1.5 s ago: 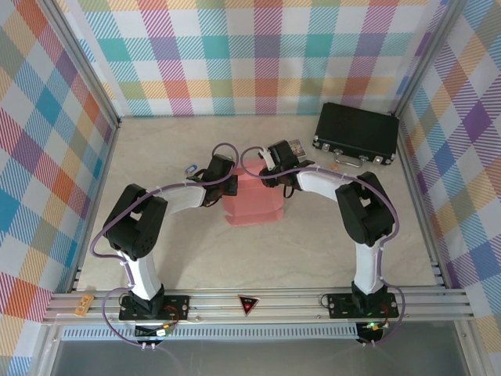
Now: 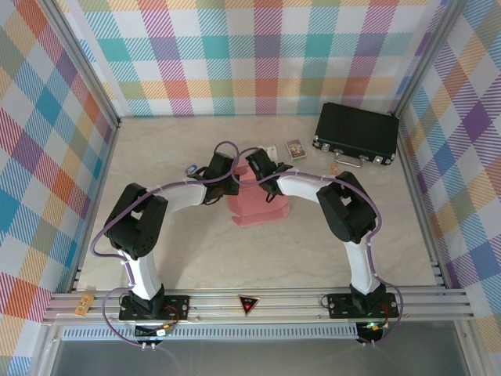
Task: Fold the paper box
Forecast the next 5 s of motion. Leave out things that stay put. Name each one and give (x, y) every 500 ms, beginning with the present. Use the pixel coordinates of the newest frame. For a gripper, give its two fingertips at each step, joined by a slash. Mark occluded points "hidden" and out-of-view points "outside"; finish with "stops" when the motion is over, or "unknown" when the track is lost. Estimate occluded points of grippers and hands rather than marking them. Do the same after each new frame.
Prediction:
robot's left gripper: (232, 184)/(233, 184) (232, 183)/(233, 183) (232, 183)/(233, 183) (232, 183)/(233, 183) (229, 183)/(230, 183) (223, 179)/(223, 179) (231, 213)/(232, 212) (235, 223)/(235, 222) (237, 223)/(237, 222) (238, 224)/(238, 224) (237, 234)/(242, 212)
robot's right gripper: (273, 170)/(275, 170) (273, 170)/(275, 169) (270, 175)/(279, 173) (264, 185)/(281, 179) (267, 189)/(287, 183) (289, 181)/(310, 180) (288, 196)/(305, 197) (288, 209)/(299, 212) (286, 209)/(294, 212) (287, 209)/(288, 209) (290, 207)/(290, 208)

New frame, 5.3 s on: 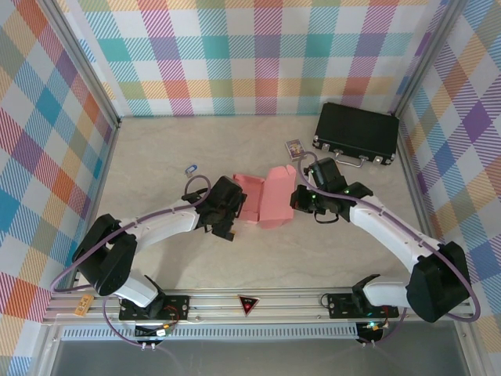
pink paper box: (265, 197) (265, 192) (262, 188) (262, 185) (266, 183) (267, 182) (268, 181) (269, 182) stops
robot's left gripper: (234, 230)/(243, 203) (208, 206)/(231, 188) (213, 192)/(237, 184) (228, 200)/(243, 195) (240, 203)/(251, 197) (228, 186)/(246, 178) (227, 163)/(229, 163) (234, 176)/(235, 176) (236, 192)/(236, 192) (241, 210)/(242, 210) (241, 208)/(242, 207)
robot's right gripper: (292, 202)/(293, 202) (294, 192)/(295, 192) (291, 184)/(292, 184) (288, 178)/(289, 178) (282, 170)/(290, 168) (291, 159)/(306, 156) (313, 196)/(329, 195) (308, 213)/(323, 214) (305, 207)/(318, 208) (298, 189)/(312, 189) (298, 192)/(309, 193)

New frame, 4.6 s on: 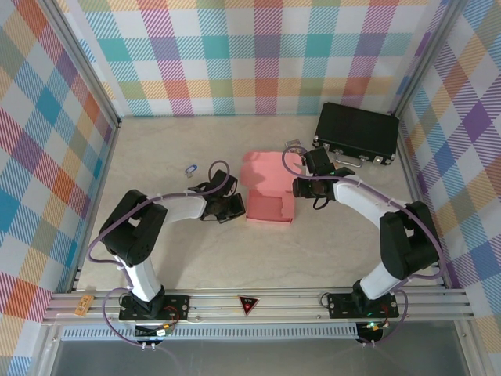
pink paper box: (271, 186) (272, 185) (273, 184) (274, 183) (275, 183) (277, 182) stops
robot's left gripper: (241, 212)/(242, 212) (242, 208)/(243, 207) (250, 210)/(250, 210) stops
robot's right gripper: (298, 189)/(312, 188) (298, 199)/(309, 201) (295, 209)/(302, 211) (296, 209)/(301, 210) (299, 210)/(302, 211) (300, 211)/(303, 211) (302, 209)/(304, 209) (301, 208)/(304, 208) (297, 207)/(306, 206) (296, 196)/(305, 196) (297, 196)/(303, 195)

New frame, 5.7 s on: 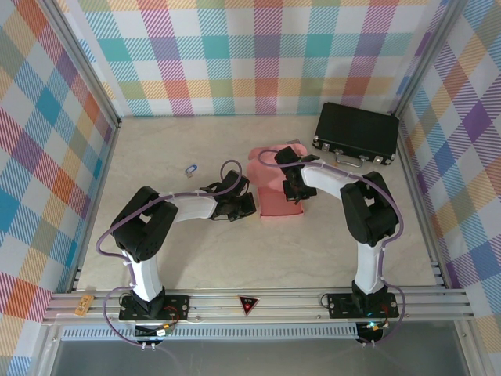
pink paper box: (279, 179) (279, 179) (279, 179) (279, 179) (279, 179) (279, 179) (279, 179) (279, 179) (280, 178) (278, 175) (271, 173)
robot's left gripper: (252, 210)/(253, 210) (251, 210)/(252, 210) (239, 197)/(245, 196) (225, 163)/(243, 163) (235, 160)/(253, 163) (244, 165)/(255, 166) (247, 165)/(256, 167) (250, 164)/(256, 165) (251, 166)/(253, 166) (250, 162)/(250, 162) (241, 158)/(242, 158)
robot's right gripper: (300, 195)/(302, 195) (299, 196)/(303, 195) (298, 186)/(308, 185) (309, 168)/(323, 167) (302, 164)/(313, 161) (298, 165)/(307, 162) (300, 167)/(305, 165) (302, 168)/(306, 166) (303, 167)/(305, 166) (300, 165)/(301, 165) (290, 162)/(291, 162)

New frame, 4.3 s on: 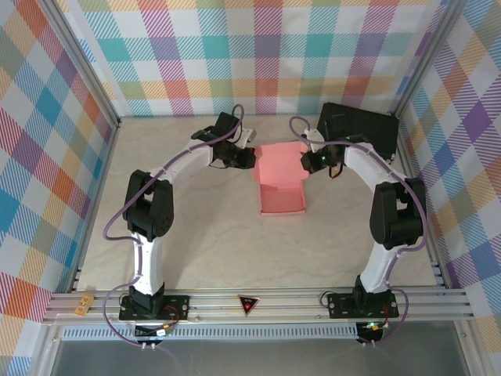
pink paper box: (281, 176) (274, 174) (267, 171) (262, 170) (262, 170) (262, 170) (263, 169) (264, 167) (266, 166) stops
robot's left gripper: (252, 164)/(252, 164) (246, 159)/(246, 159) (238, 157)/(238, 157) (237, 158)/(238, 158) (238, 160)/(238, 160) (237, 160)/(238, 160) (237, 159)/(238, 159) (239, 160)/(239, 160) (241, 159)/(241, 159) stops
robot's right gripper: (302, 164)/(303, 164) (294, 165)/(295, 164) (287, 160)/(288, 159) (285, 158)/(287, 157) (282, 160)/(287, 158) (284, 165)/(290, 162) (283, 162)/(288, 159) (282, 162)/(284, 161) (298, 158)/(309, 153) (295, 157)/(303, 150) (290, 157)/(298, 150)

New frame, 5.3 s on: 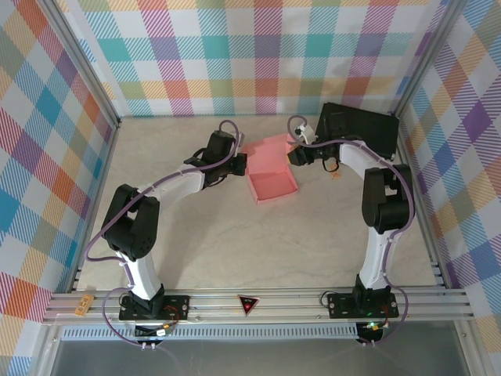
pink paper box: (269, 168) (268, 168) (261, 167) (258, 166) (258, 165) (257, 169) (256, 173) (255, 176) (254, 181) stops
robot's left gripper: (244, 161)/(244, 161) (244, 159)/(244, 159) (239, 155)/(239, 155) (234, 155)/(234, 155) (235, 156)/(235, 156) (234, 159)/(236, 159) (235, 163)/(237, 163) (234, 169)/(236, 169) (235, 176)/(236, 176) (232, 185)/(234, 185) (229, 187)/(233, 187)
robot's right gripper: (286, 157)/(292, 152) (289, 156)/(290, 155) (282, 158)/(283, 157) (275, 156)/(277, 155) (274, 155)/(277, 154) (274, 159)/(277, 158) (273, 162)/(276, 161) (273, 167)/(276, 166) (273, 174)/(276, 173) (270, 182)/(274, 180) (270, 184)/(279, 181)

